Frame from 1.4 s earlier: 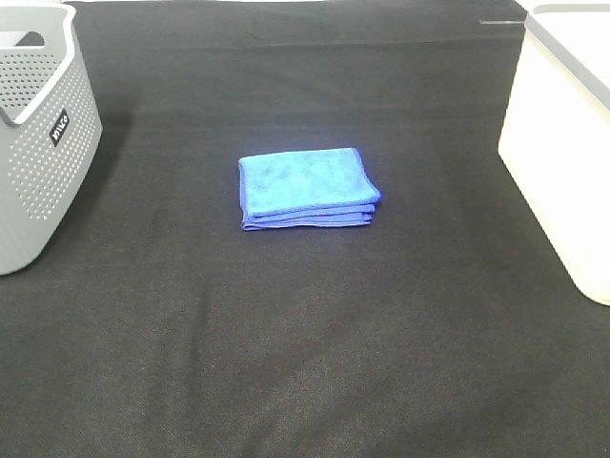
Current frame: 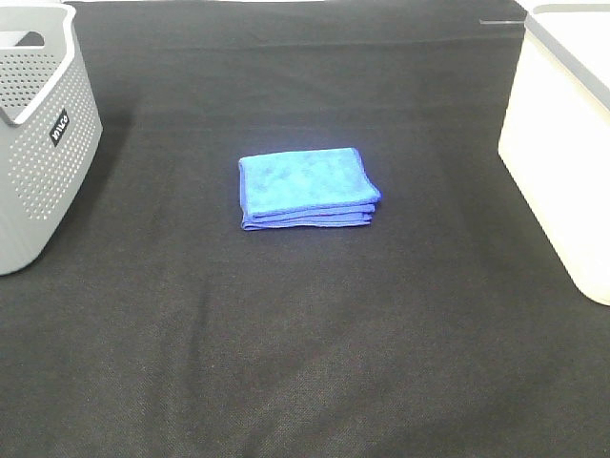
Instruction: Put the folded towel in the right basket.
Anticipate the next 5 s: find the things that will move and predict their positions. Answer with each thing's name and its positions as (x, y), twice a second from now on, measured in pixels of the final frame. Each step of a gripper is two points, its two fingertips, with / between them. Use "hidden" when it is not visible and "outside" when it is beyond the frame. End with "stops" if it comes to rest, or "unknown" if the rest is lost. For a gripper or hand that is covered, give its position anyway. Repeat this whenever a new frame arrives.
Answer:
folded blue towel: (308, 188) (308, 188) (308, 188) (308, 188) (308, 188) (308, 188) (308, 188) (308, 188) (308, 188) (307, 188) (287, 191)
black robot gripper: outside outside outside outside outside outside outside (360, 105)/(422, 133) (339, 155)/(390, 183) (339, 161)/(390, 189) (268, 175)/(319, 196)

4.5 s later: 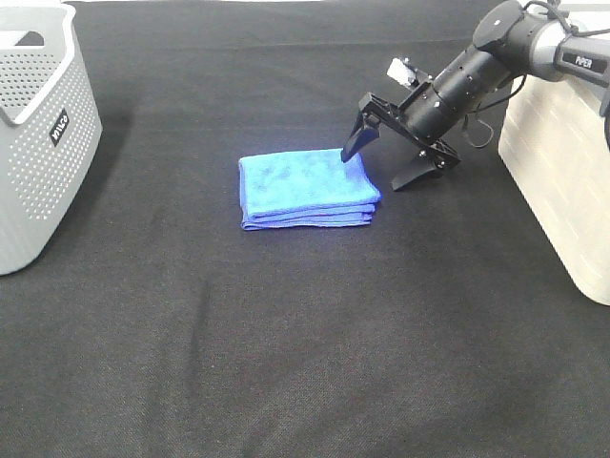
folded blue towel: (308, 188) (288, 191) (273, 191) (292, 125) (468, 38) hidden hidden hidden hidden hidden hidden
black robot gripper: (344, 160)/(395, 189) (273, 174)/(324, 195) (286, 194)/(297, 198) (287, 108)/(297, 113) outside outside outside outside outside outside outside

